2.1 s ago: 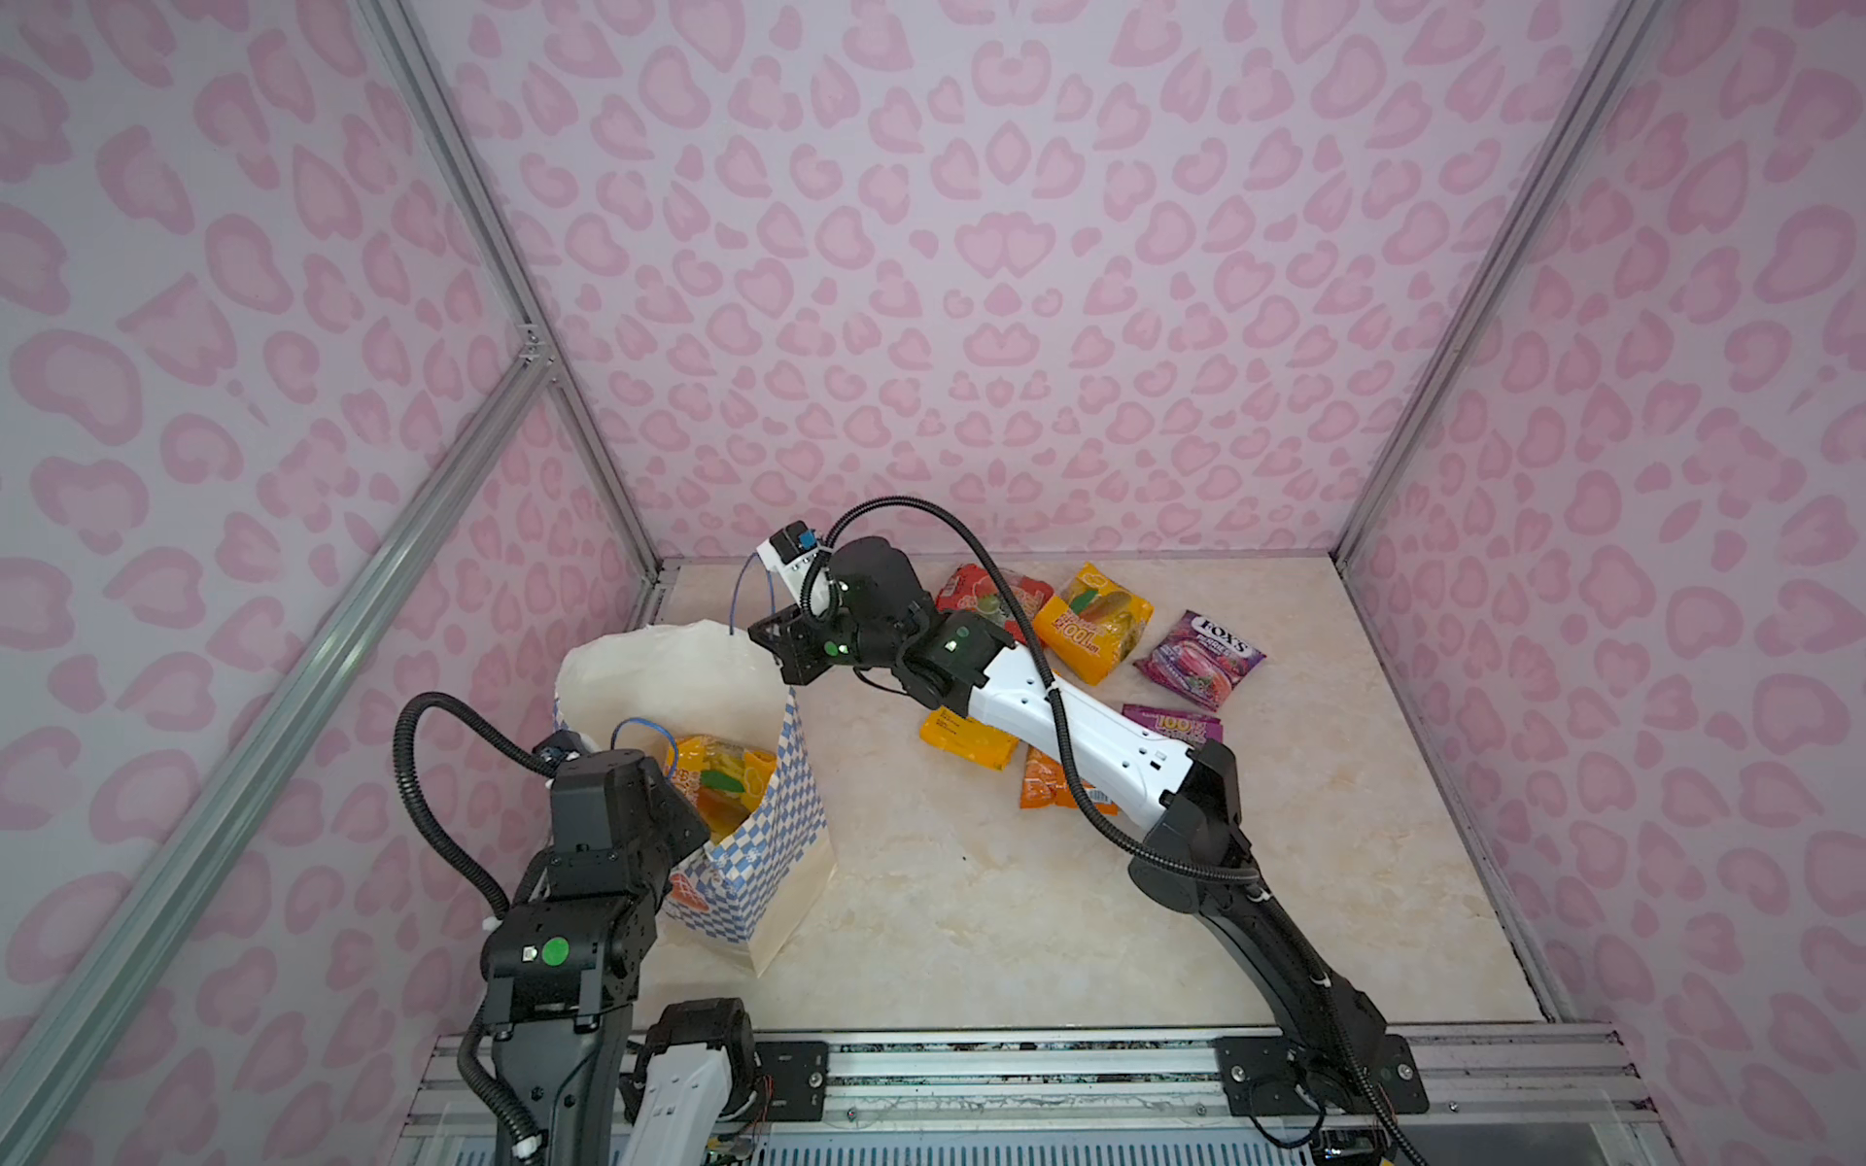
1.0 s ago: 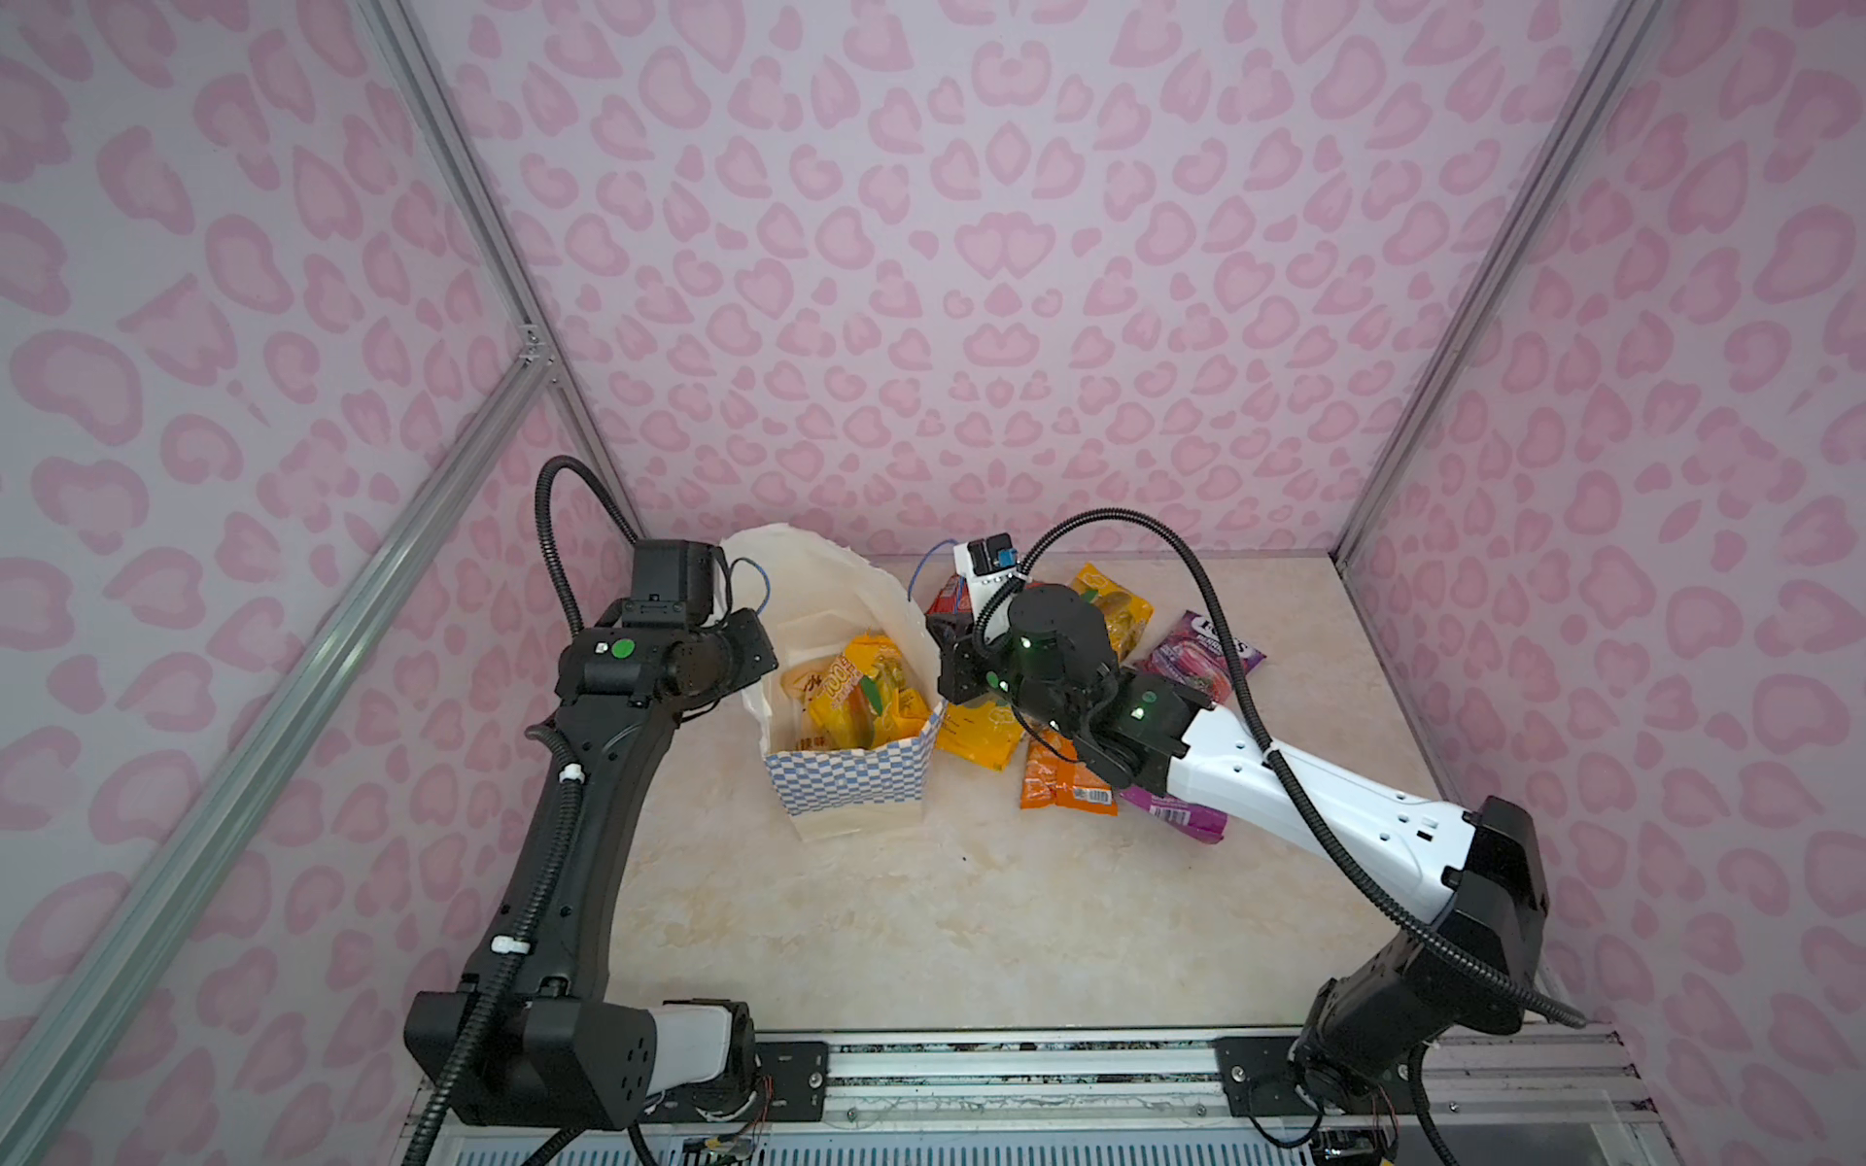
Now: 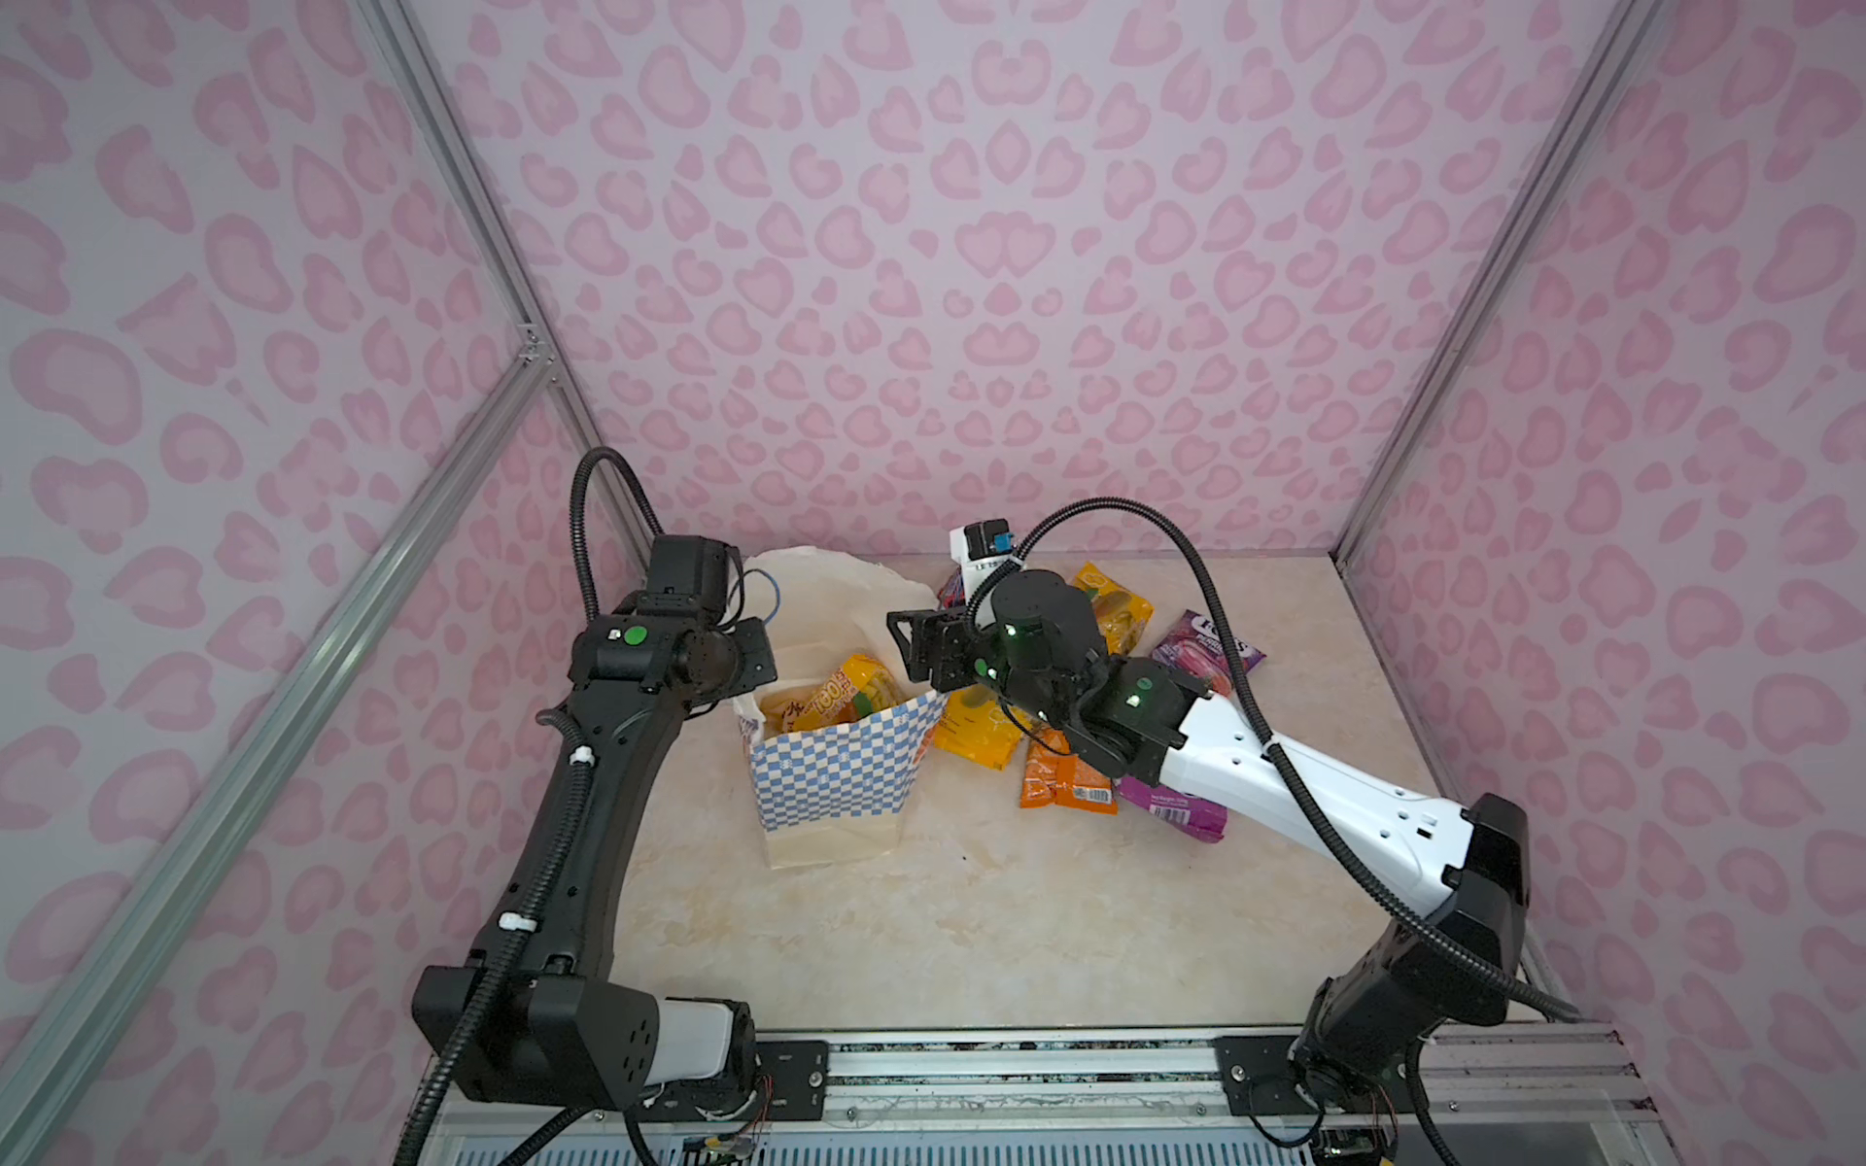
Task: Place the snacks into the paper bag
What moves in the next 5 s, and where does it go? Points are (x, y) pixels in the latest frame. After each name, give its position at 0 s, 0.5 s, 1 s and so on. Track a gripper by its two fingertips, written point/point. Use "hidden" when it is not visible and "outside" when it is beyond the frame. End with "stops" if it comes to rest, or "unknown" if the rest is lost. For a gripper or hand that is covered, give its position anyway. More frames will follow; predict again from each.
blue checkered paper bag: (834, 703) (827, 708) (813, 711) (809, 711) (808, 713) (802, 715) (793, 717) (775, 729) stops
purple grape snack bag: (1172, 770) (1172, 770) (1172, 770) (1172, 770) (1172, 770) (1159, 764) (1137, 755) (1125, 729) (1023, 667) (859, 607) (737, 610)
yellow-orange snack bag: (831, 708) (817, 708) (804, 708) (800, 708) (799, 708) (794, 709) (787, 711) (770, 719) stops
robot's left gripper: (740, 666)/(744, 664) (735, 659)/(740, 658) (739, 670)/(743, 669) (739, 669)/(742, 668) (731, 669)/(735, 667) (726, 666)/(730, 664) (719, 691)/(723, 689) (696, 729)/(700, 727) stops
robot's right gripper: (890, 619)/(949, 607) (1081, 662)/(1152, 665) (1146, 711)/(1215, 730) (1148, 735)/(1214, 756) (1197, 739)/(1259, 775) (1174, 753)/(1213, 779) (1162, 751)/(1164, 752) (1161, 708)/(1162, 709) (1054, 647)/(1056, 647) (888, 570)/(890, 569) (757, 586)/(759, 585)

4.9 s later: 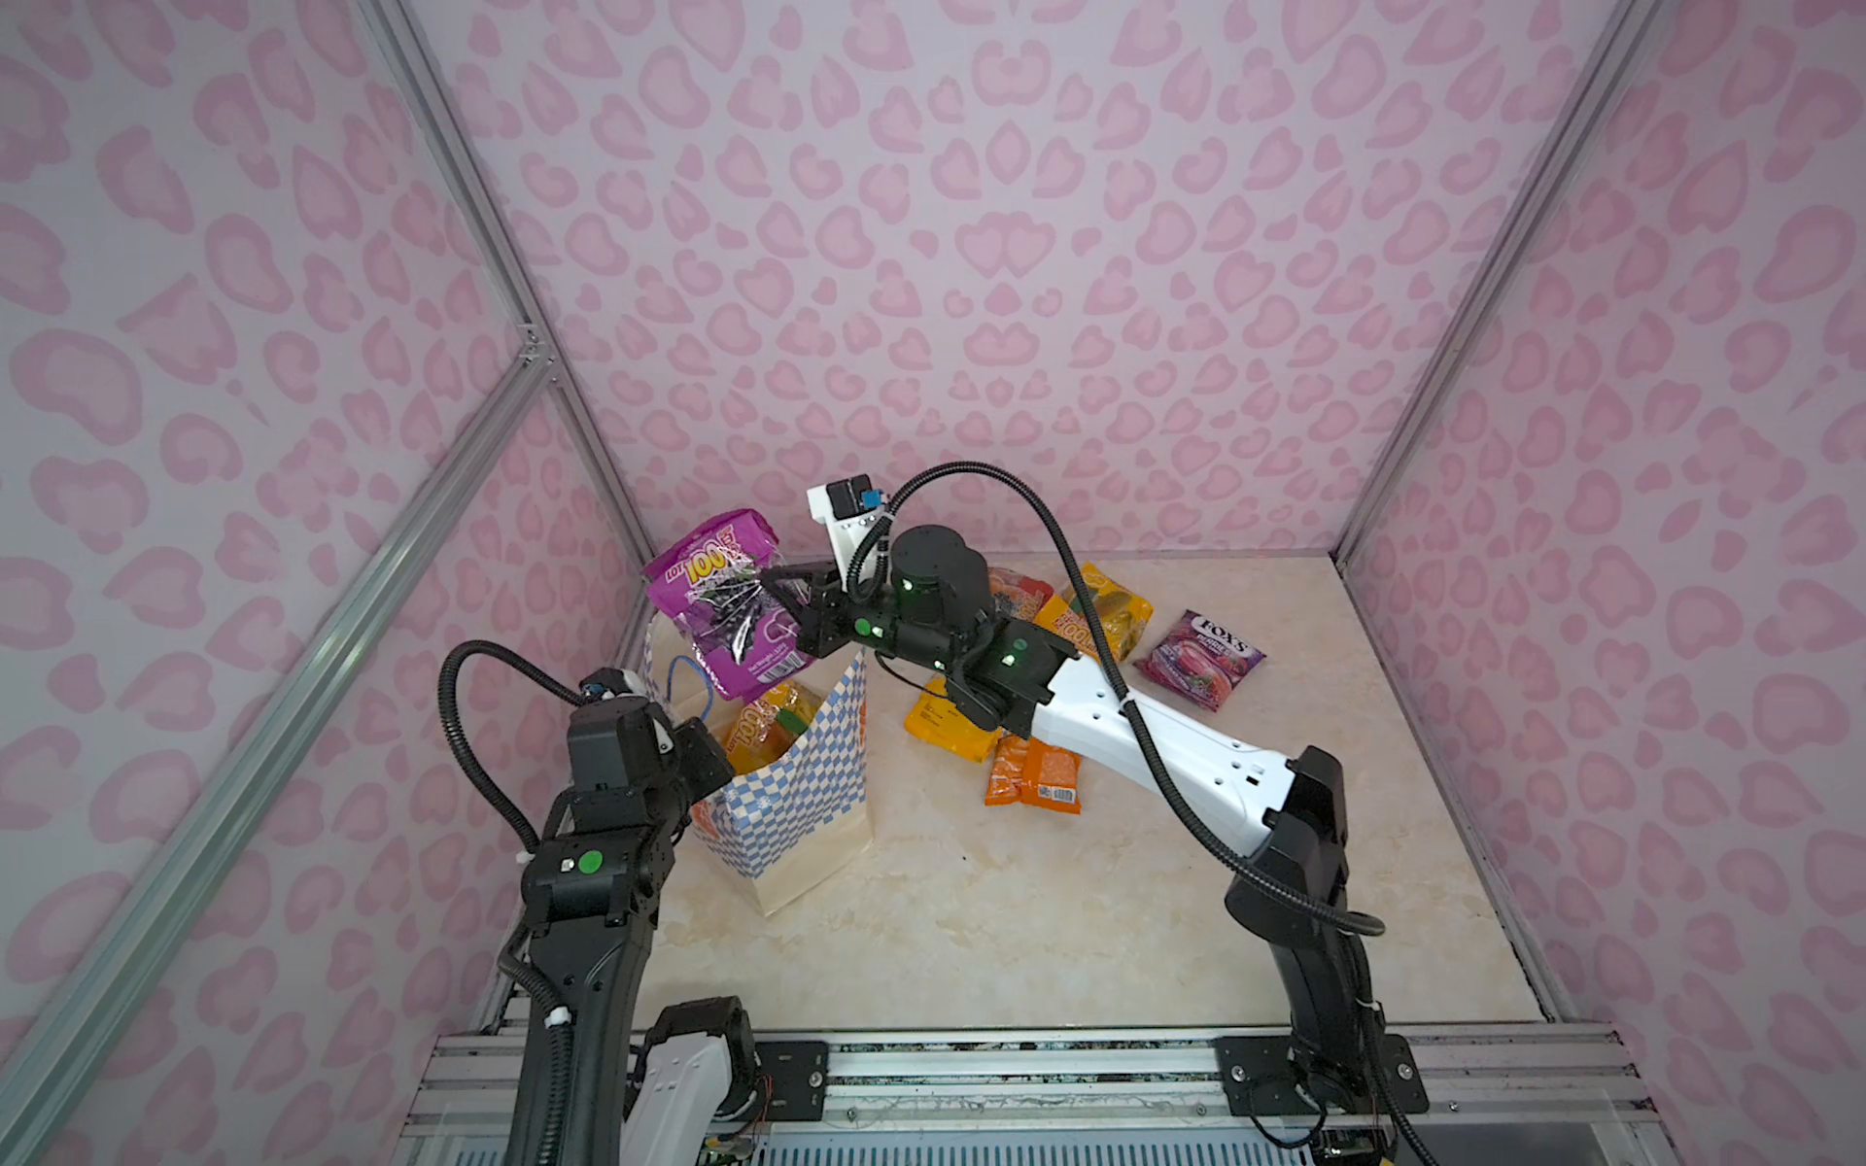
blue checkered paper bag: (764, 737) (764, 740) (764, 743) (764, 740) (764, 740) (761, 737) (828, 724) (895, 711) stops
purple grape snack bag: (732, 600) (755, 650) (749, 700) (746, 723) (746, 723) (749, 726) (811, 711) (872, 697) (865, 701) stops
yellow mango snack bag: (974, 700) (974, 700) (974, 700) (974, 700) (974, 700) (974, 700) (997, 703) (1021, 705) stops
yellow-orange snack bag: (764, 726) (764, 726) (764, 726) (764, 726) (764, 726) (770, 726) (846, 711) (921, 697) stops
robot's left gripper: (699, 740)/(703, 738) (696, 739)/(699, 737) (696, 740)/(699, 737) (695, 740)/(698, 737) (694, 740)/(697, 737) (701, 733)/(704, 730) (774, 677)/(777, 675) (798, 675)/(801, 674) (801, 687)/(804, 685) (786, 688)/(789, 686) (757, 679)/(778, 667)
robot's right gripper: (764, 573)/(766, 572) (770, 624)/(772, 623) (749, 667)/(766, 661) (773, 594)/(841, 568) (855, 576)/(901, 567) (868, 571)/(870, 571) (983, 577)/(985, 576) (1011, 599)/(1048, 597) (1089, 658)/(1166, 655) (1137, 727)/(1207, 742) (1106, 746)/(1170, 763)

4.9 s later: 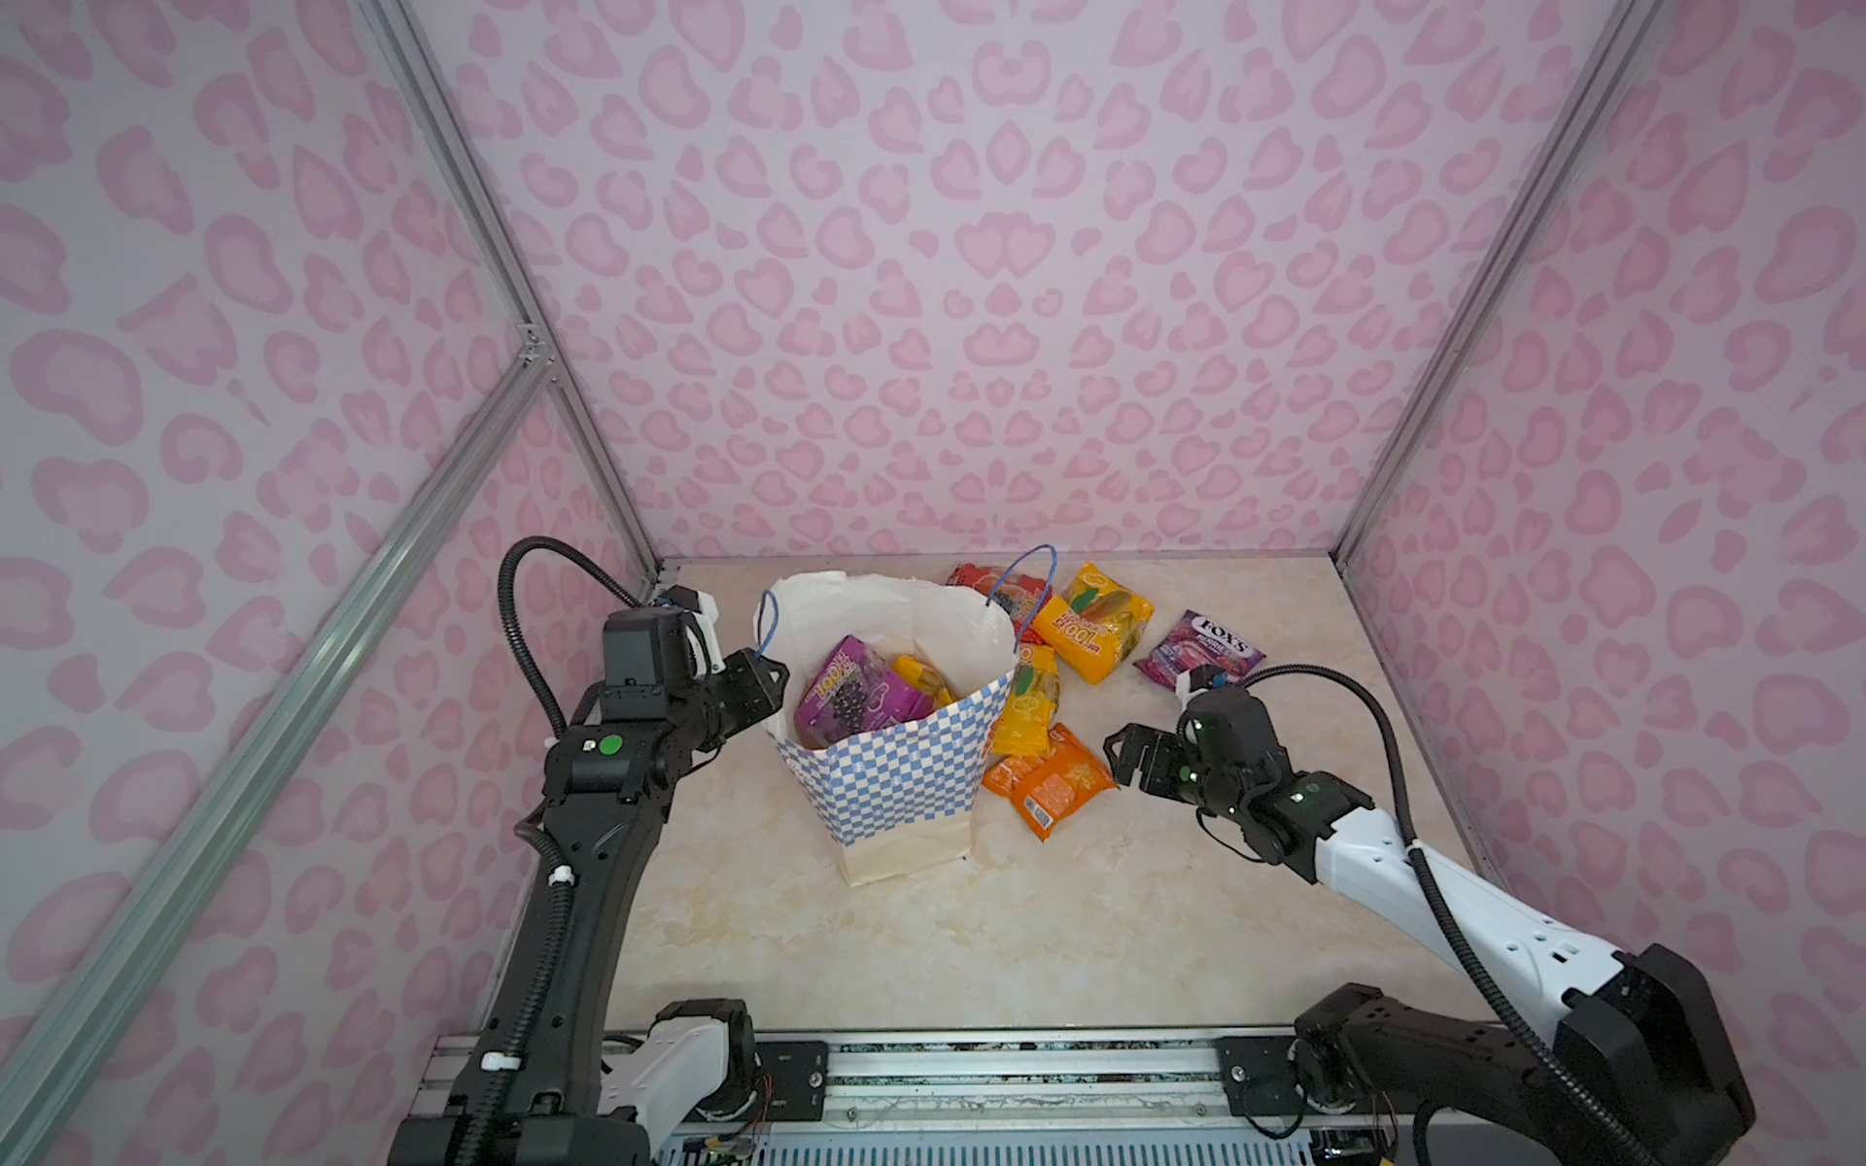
orange snack bag: (1050, 778) (1050, 778) (1047, 778) (1045, 778) (1044, 778) (1042, 778) (1030, 778) (1023, 782) (1005, 746) (975, 683) (945, 620)
robot's left gripper: (767, 680)/(787, 669) (744, 684)/(771, 673) (727, 703)/(776, 683) (754, 708)/(781, 698) (757, 711)/(761, 710) stops
robot's right gripper: (1107, 744)/(1171, 761) (1110, 759)/(1177, 776) (1101, 766)/(1167, 781) (1097, 766)/(1161, 783) (1097, 765)/(1159, 785) (1080, 761)/(1133, 786) (1054, 766)/(1080, 789) (1050, 770)/(1069, 787) (1059, 735)/(1062, 737) (1124, 664)/(1126, 664) (1029, 593)/(1031, 592)

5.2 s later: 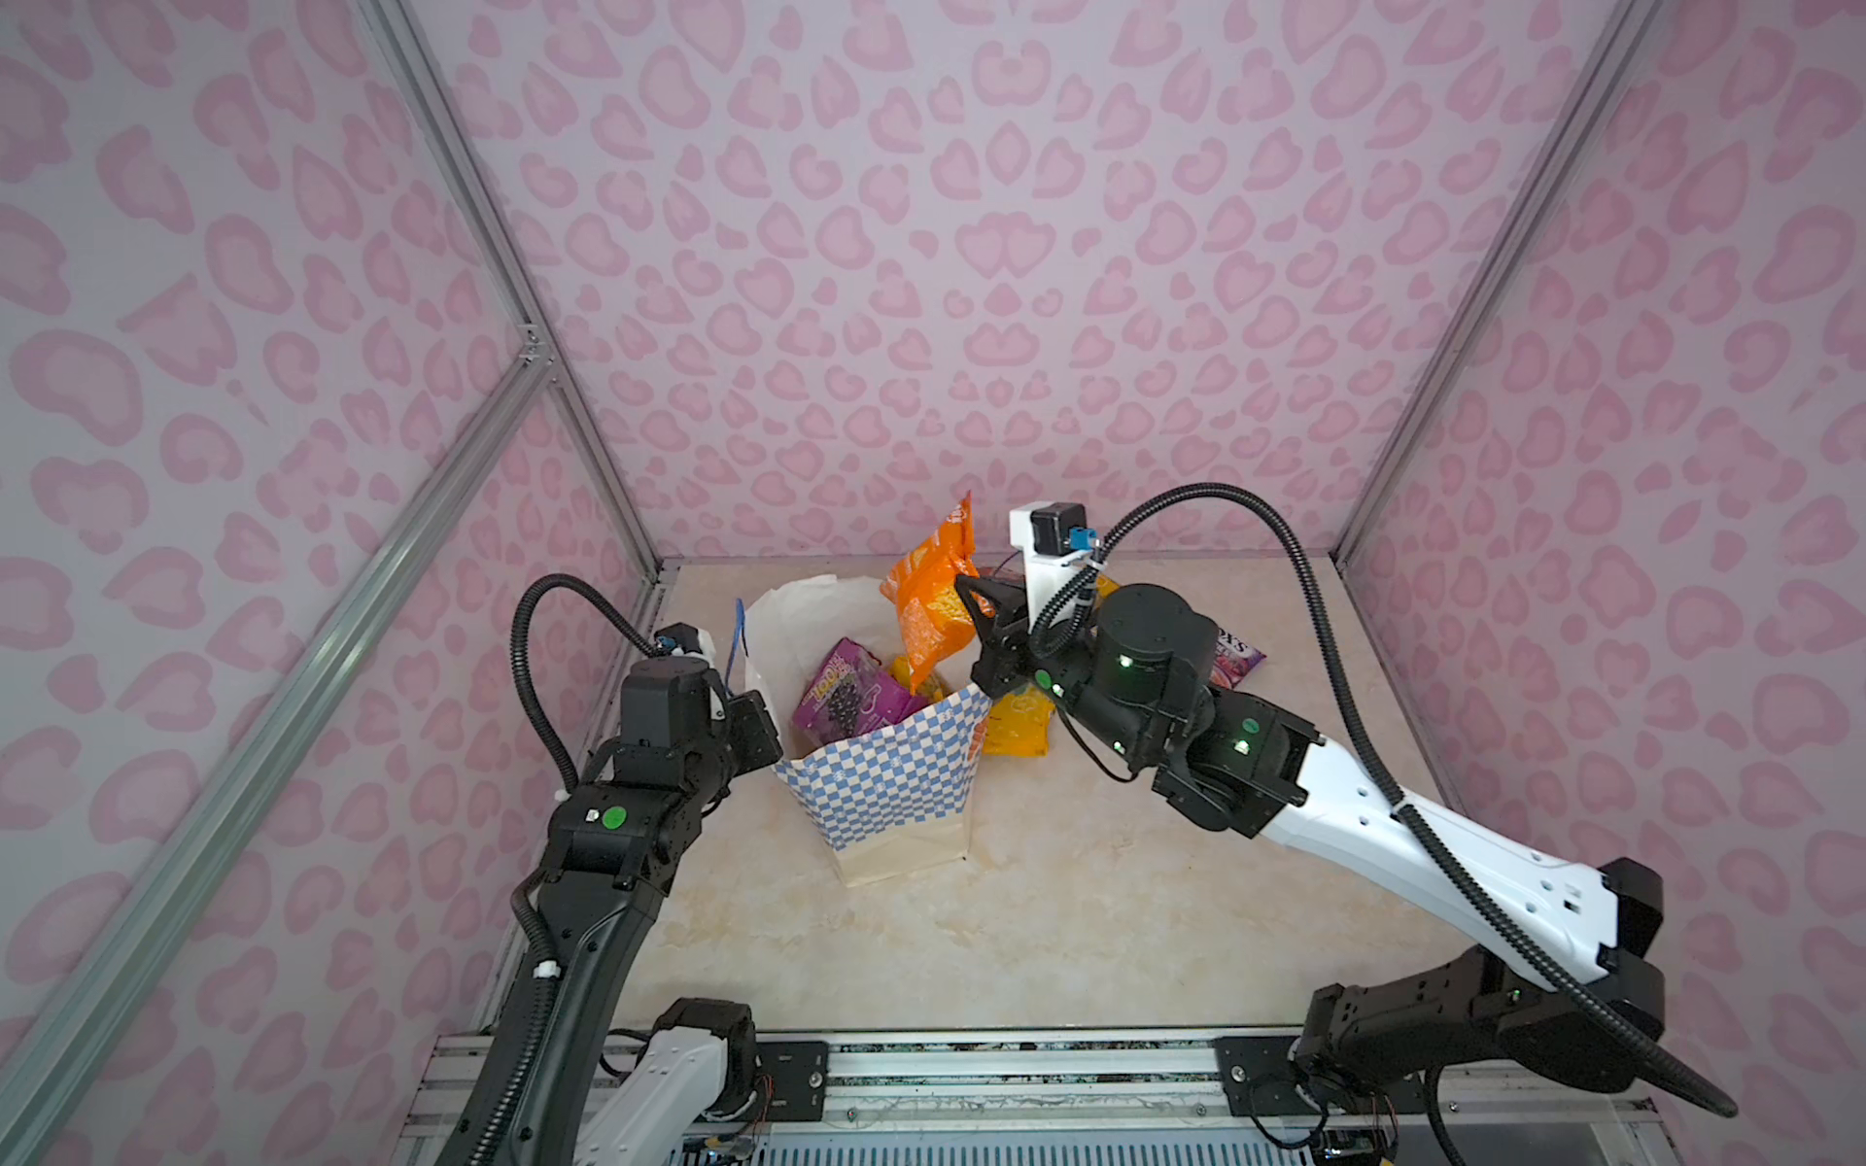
orange snack bag: (933, 595) (887, 665) (880, 700) (861, 722) stops
purple Fox's candy bag: (1198, 659) (1198, 659) (1198, 659) (1198, 659) (1198, 659) (1198, 659) (1197, 659) (1195, 659) (1168, 659) (1150, 659) (1143, 664)
robot's right gripper: (956, 581)/(958, 580) (863, 663)/(865, 662) (903, 689)/(905, 688) (884, 680)/(935, 651) (1124, 635)/(1195, 641) (1230, 674)/(1273, 716) (1246, 630)/(1268, 676) (1220, 614)/(1241, 655) (1185, 628)/(1199, 652) (1151, 638)/(1165, 657) (1147, 647)/(1152, 656)

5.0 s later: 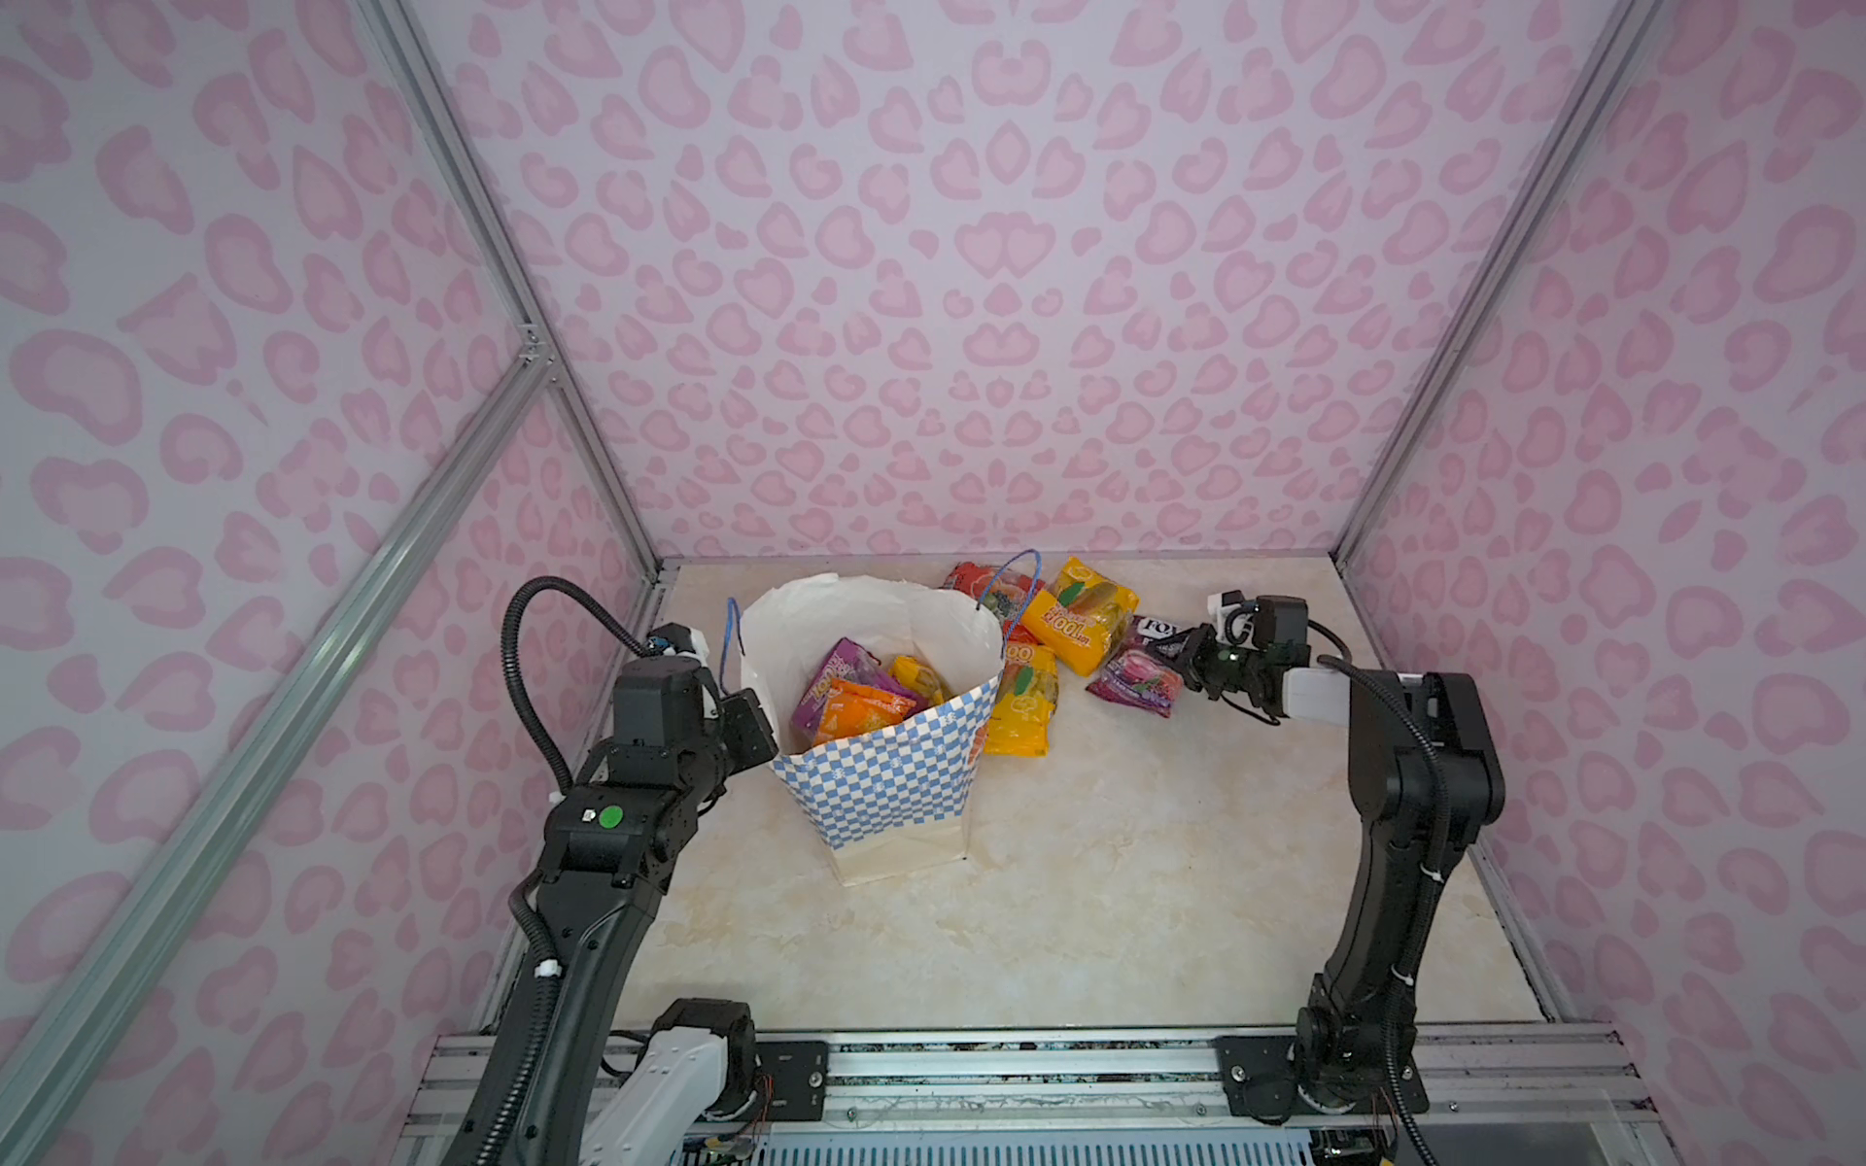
purple Fox's candy bag: (1143, 665) (1181, 590) (1060, 540) (880, 616) (859, 653) (845, 690) (835, 703) stops
robot's right gripper: (1148, 646)/(1153, 654) (1183, 580)/(1188, 586) (1034, 513)/(1045, 509) (848, 618)/(861, 609) (844, 641)/(855, 633) (836, 686)/(858, 674) (806, 664)/(855, 633) (872, 610)/(938, 567) (1121, 595)/(1182, 615) (1078, 630)/(1114, 650) (1056, 649)/(1086, 668)

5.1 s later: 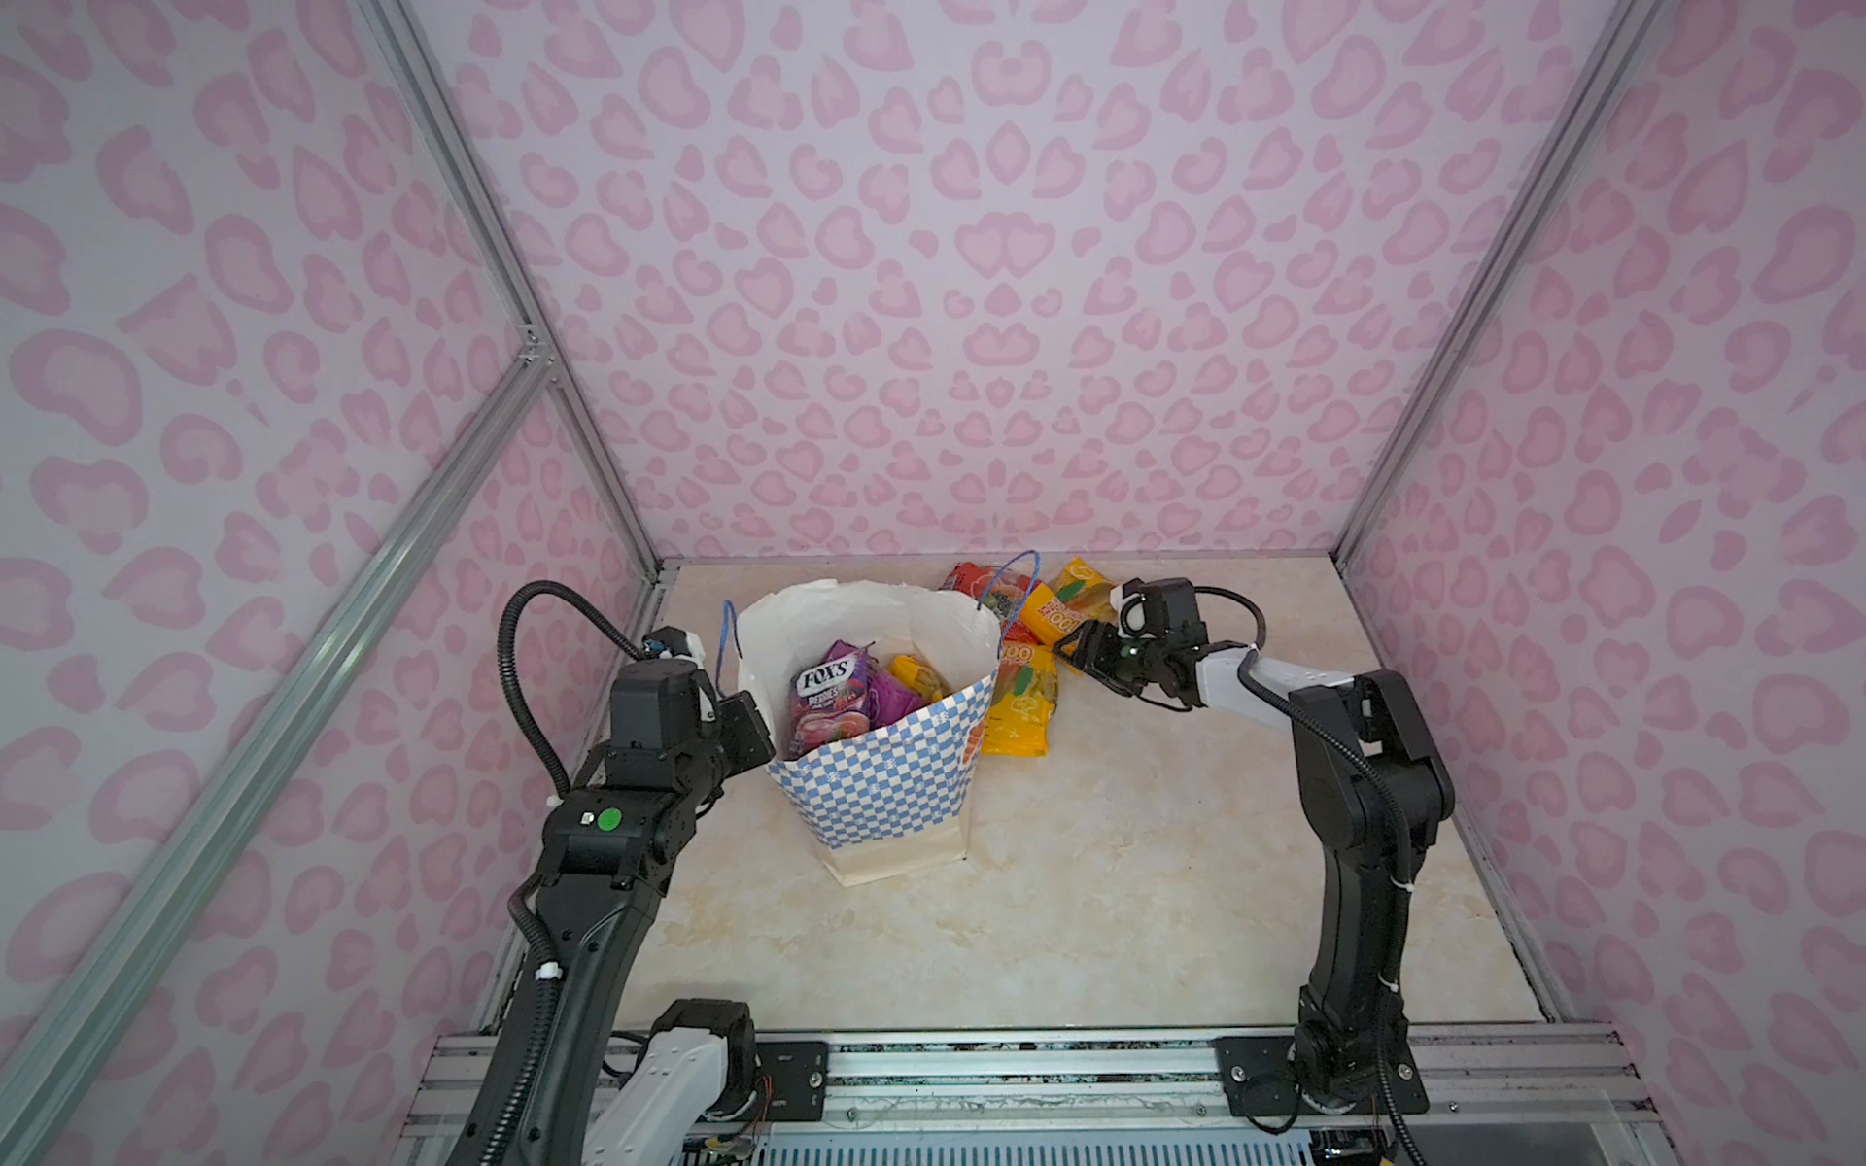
yellow snack bag with orange band: (1067, 606) (1070, 603) (1070, 600) (1071, 598) (1080, 601) (1100, 625) (1109, 647) (1104, 595) (1034, 551) (931, 535) (863, 554)
robot's right gripper: (1054, 648)/(1083, 667) (1047, 651)/(1077, 663) (1054, 642)/(1081, 650) (1050, 637)/(1068, 644) (1065, 627)/(1067, 627) (1081, 608)/(1082, 609) (1088, 623)/(1089, 624) (1098, 555)/(1100, 555) (1027, 493)/(1029, 492) (892, 500)/(894, 499) (814, 547)/(816, 546)

